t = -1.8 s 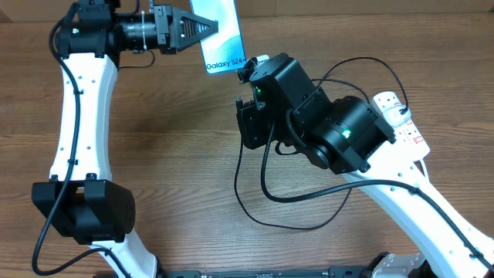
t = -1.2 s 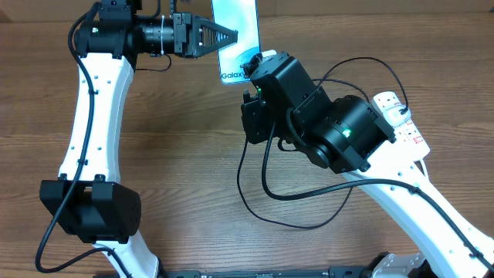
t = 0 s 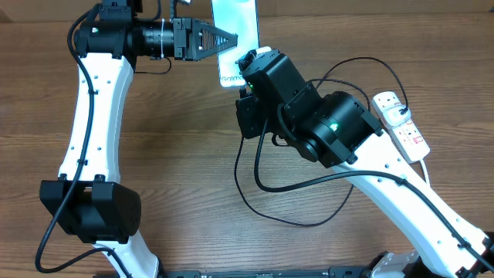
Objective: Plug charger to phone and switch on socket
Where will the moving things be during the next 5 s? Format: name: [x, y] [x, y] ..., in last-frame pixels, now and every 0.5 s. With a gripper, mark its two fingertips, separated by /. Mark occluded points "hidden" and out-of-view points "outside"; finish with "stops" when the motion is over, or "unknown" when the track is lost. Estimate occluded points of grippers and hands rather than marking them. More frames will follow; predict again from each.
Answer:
Galaxy smartphone: [237, 39] [235, 39] [235, 39] [235, 39] [237, 40] [245, 44] [242, 50] [213, 63] [183, 70] [171, 74] [171, 75]
robot's left gripper: [234, 40]/[234, 40] [234, 41]/[234, 41] [234, 42]/[234, 42] [234, 42]/[234, 42] [234, 43]/[234, 43] [246, 50]/[246, 50] [243, 51]/[243, 51] [207, 66]/[207, 66] [170, 76]/[170, 76] stops
robot's right gripper: [247, 105]/[247, 105] [246, 106]/[246, 106] [246, 106]/[246, 106] [246, 105]/[246, 105] [248, 104]/[248, 104] [253, 98]/[253, 98] [255, 100]/[262, 98] [262, 92]/[292, 94] [250, 94]/[278, 98] [239, 109]/[256, 111] [238, 110]/[254, 112]

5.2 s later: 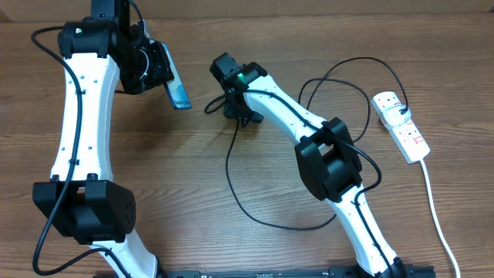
Galaxy smartphone: [171, 75] [171, 75] [171, 75] [171, 75] [171, 75] [174, 71] [185, 52] [194, 15] [193, 20] [192, 25] [167, 39]
black charging cable: [314, 143] [314, 143] [316, 142] [316, 142] [316, 142] [317, 142] [317, 142] [320, 134] [313, 137] [307, 140] [312, 139]
robot's left gripper: [169, 78]/[170, 78] [169, 78]/[170, 78] [169, 78]/[170, 78] [169, 78]/[170, 78] [169, 78]/[170, 78] [169, 78]/[170, 78] [187, 52]/[187, 52] [192, 11]/[192, 11] [198, 10]/[198, 10] [188, 26]/[188, 26] [167, 43]/[167, 43]
robot's right gripper: [239, 114]/[255, 116] [246, 118]/[256, 119] [250, 115]/[256, 116] [252, 112]/[257, 113] [252, 111]/[255, 111] [254, 111]/[254, 111] [252, 101]/[252, 101] [263, 85]/[263, 85] [251, 104]/[251, 104] [230, 136]/[230, 136] [238, 172]/[246, 170]

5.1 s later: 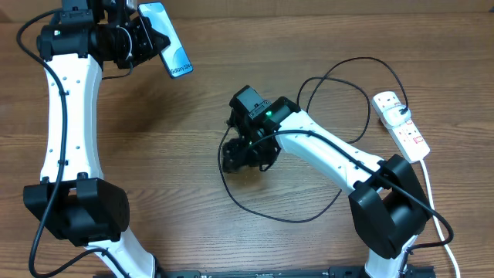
black charging cable: [312, 139] [312, 139] [314, 139] [321, 140] [323, 140] [323, 140] [326, 143] [330, 147] [332, 149] [335, 150] [336, 151]
robot's right gripper: [227, 170]/[250, 163] [225, 189]/[248, 182] [235, 190]/[247, 187] [276, 195]/[276, 195] [276, 188]/[284, 188] [238, 139]/[256, 140] [252, 155]/[260, 155] [268, 175]/[268, 175] [279, 194]/[279, 194] [272, 173]/[296, 172] [281, 133]/[297, 135]

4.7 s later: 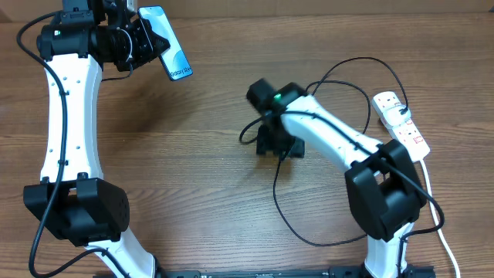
Galaxy smartphone: [165, 43] [165, 43] [165, 43] [165, 43] [165, 43] [173, 36] [184, 24] [197, 17] [216, 22] [240, 32] [247, 37]
black charging cable: [336, 151] [336, 151] [336, 151] [336, 151] [336, 151] [335, 149] [332, 146] [328, 144] [325, 142] stops
robot's left gripper: [165, 46]/[166, 46] [166, 46]/[166, 46] [166, 46]/[166, 46] [166, 46]/[166, 46] [166, 46]/[166, 46] [167, 46]/[167, 46] [177, 30]/[177, 30] [191, 12]/[191, 12] [222, 23]/[222, 23] [237, 34]/[237, 34] [243, 39]/[243, 39]
robot's right gripper: [268, 151]/[291, 152] [281, 136]/[294, 138] [283, 143]/[291, 144] [285, 141]/[289, 141] [285, 142]/[289, 142] [285, 141]/[286, 141] [275, 139]/[275, 139] [262, 116]/[262, 116] [246, 123]/[246, 123] [256, 113]/[256, 113] [254, 108]/[254, 108]

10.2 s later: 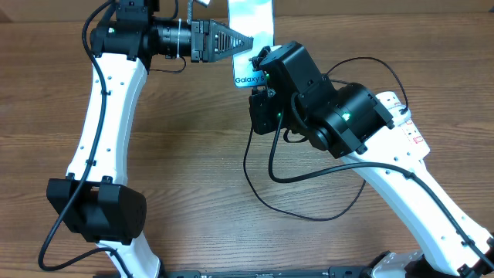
Galaxy smartphone: [252, 39] [252, 42] [249, 45] [209, 63] [183, 71] [179, 73] [178, 73] [178, 73] [178, 73] [188, 59] [198, 44]
robot's left gripper: [249, 42]/[249, 42] [249, 45]/[249, 45] [245, 48]/[245, 48] [205, 67]/[205, 67] [178, 75]/[178, 75] [177, 76]/[178, 76] [178, 76]/[178, 76] [178, 76]/[178, 76] [178, 76]/[178, 76] [180, 73]/[180, 73] [203, 20]/[203, 20]
robot's right gripper: [257, 106]/[257, 106] [257, 105]/[257, 105] [256, 107]/[264, 105] [254, 96]/[283, 98] [248, 85]/[269, 89] [241, 105]/[254, 107] [248, 109]/[260, 110] [252, 109]/[256, 109] [251, 109]/[252, 109] [253, 111]/[253, 111] [250, 88]/[250, 88]

